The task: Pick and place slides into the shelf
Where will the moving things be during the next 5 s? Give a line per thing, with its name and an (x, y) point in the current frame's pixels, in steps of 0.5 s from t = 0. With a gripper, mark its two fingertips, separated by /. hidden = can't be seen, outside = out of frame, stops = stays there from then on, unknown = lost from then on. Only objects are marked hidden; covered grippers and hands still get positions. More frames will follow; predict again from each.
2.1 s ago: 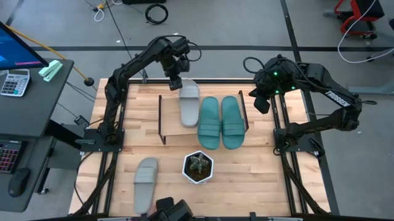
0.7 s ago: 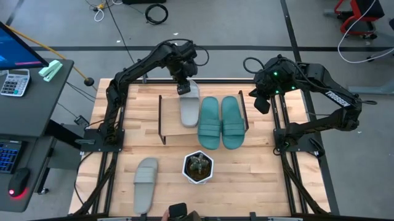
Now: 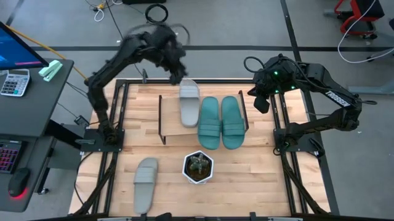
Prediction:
robot's left gripper: (185, 70)/(187, 75) (210, 21)/(210, 22) (208, 3)/(208, 3) outside (168, 12)/(168, 13) (165, 54)/(165, 54) (157, 94)/(158, 94) (148, 125)/(148, 125) (134, 154)/(134, 154) (138, 159)/(139, 161) (141, 156)/(146, 160)

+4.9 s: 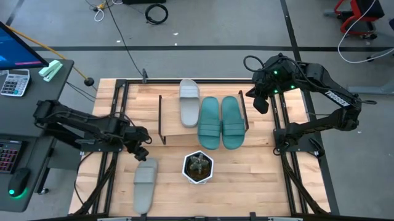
gray slide: (145, 185) (145, 185) (145, 185) (145, 185) (145, 185) (146, 186) (147, 188) (148, 191) (148, 189) (143, 179) (143, 166)
robot's left gripper: (141, 156)/(145, 160) (144, 152)/(149, 157) (145, 151)/(149, 157) (148, 156)/(152, 163) (149, 159)/(152, 166) (149, 159)/(151, 165) (149, 162)/(149, 163) (150, 164)/(151, 165) (149, 163)/(150, 164) (144, 151)/(145, 152) (136, 131)/(136, 132)

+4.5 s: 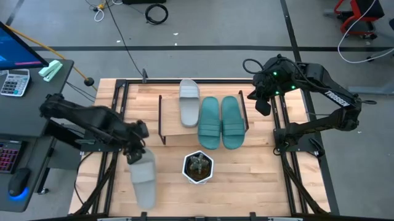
gray slide: (143, 179) (143, 166) (142, 153) (147, 135) (152, 119) (157, 110) (166, 103) (168, 102) (168, 99) (170, 102) (169, 105)
robot's left gripper: (144, 151)/(145, 152) (136, 131)/(136, 132) (138, 123)/(138, 124) (142, 108)/(142, 108) (144, 94)/(144, 94) (153, 83)/(153, 84) (160, 80)/(160, 81) (164, 76)/(164, 77) (166, 77)/(166, 77) (171, 83)/(172, 84) (170, 86)/(170, 86)

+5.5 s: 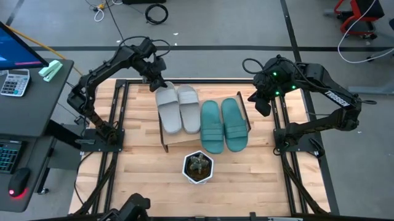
robot's left gripper: (166, 86)/(167, 86) (166, 89)/(166, 89) (168, 89)/(168, 90) (168, 90)/(168, 91) (170, 88)/(171, 91) (170, 87)/(171, 89) (173, 78)/(174, 82) (156, 86)/(157, 91) (155, 99)/(156, 103) (157, 100)/(158, 104) (161, 100)/(161, 104)

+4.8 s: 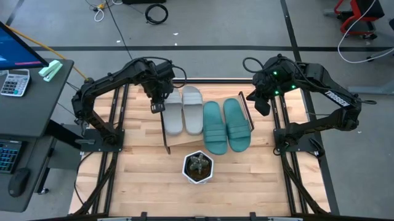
robot's left gripper: (160, 100)/(161, 104) (161, 104)/(163, 107) (165, 104)/(166, 108) (165, 106)/(166, 110) (167, 100)/(168, 104) (182, 98)/(183, 102) (205, 99)/(205, 100) (211, 106)/(211, 106) (200, 98)/(200, 99) (174, 106)/(174, 106) (159, 107)/(159, 107)
robot's right gripper: (246, 99)/(246, 99) (246, 99)/(246, 99) (246, 99)/(246, 99) (246, 99)/(246, 99) (246, 99)/(246, 99) (246, 99)/(247, 99) (250, 96)/(250, 95) (258, 109)/(258, 109) (266, 113)/(266, 113) (251, 113)/(251, 113) (241, 113)/(241, 113)

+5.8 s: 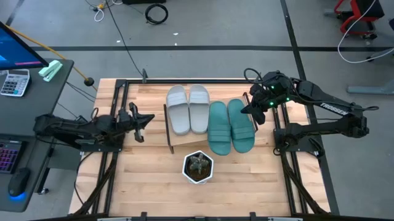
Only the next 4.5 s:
robot's left gripper: (155, 115)/(155, 115) (145, 113)/(145, 113) (153, 123)/(153, 124) (154, 130)/(154, 130) (154, 124)/(154, 126) stops
robot's right gripper: (240, 112)/(240, 112) (240, 112)/(240, 112) (240, 111)/(240, 111) (245, 112)/(245, 112) (259, 116)/(259, 116) (265, 118)/(265, 118) (263, 114)/(263, 114) (257, 108)/(257, 108) (252, 105)/(252, 105) (251, 106)/(251, 106)

